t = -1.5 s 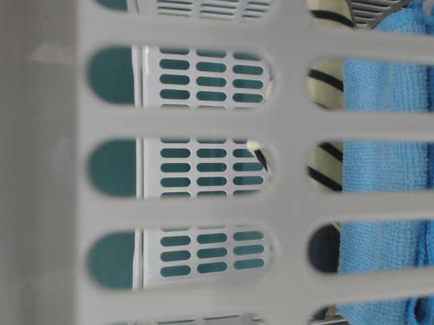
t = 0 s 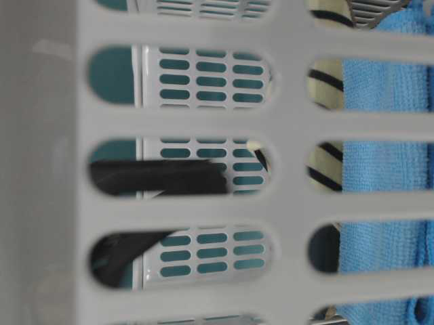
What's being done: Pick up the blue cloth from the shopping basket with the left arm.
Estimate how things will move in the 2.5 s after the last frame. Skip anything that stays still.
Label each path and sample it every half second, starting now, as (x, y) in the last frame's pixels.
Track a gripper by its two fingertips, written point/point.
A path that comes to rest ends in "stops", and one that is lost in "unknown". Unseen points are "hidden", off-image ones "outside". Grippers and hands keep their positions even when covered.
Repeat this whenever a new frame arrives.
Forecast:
blue cloth: (392, 168) (393, 168) (394, 168) (308, 160) (85, 154) hidden
black robot gripper: (227, 184)/(221, 171) (328, 181)/(323, 171) (428, 179)/(424, 172) (292, 163)/(289, 158) (68, 156)/(65, 150) outside

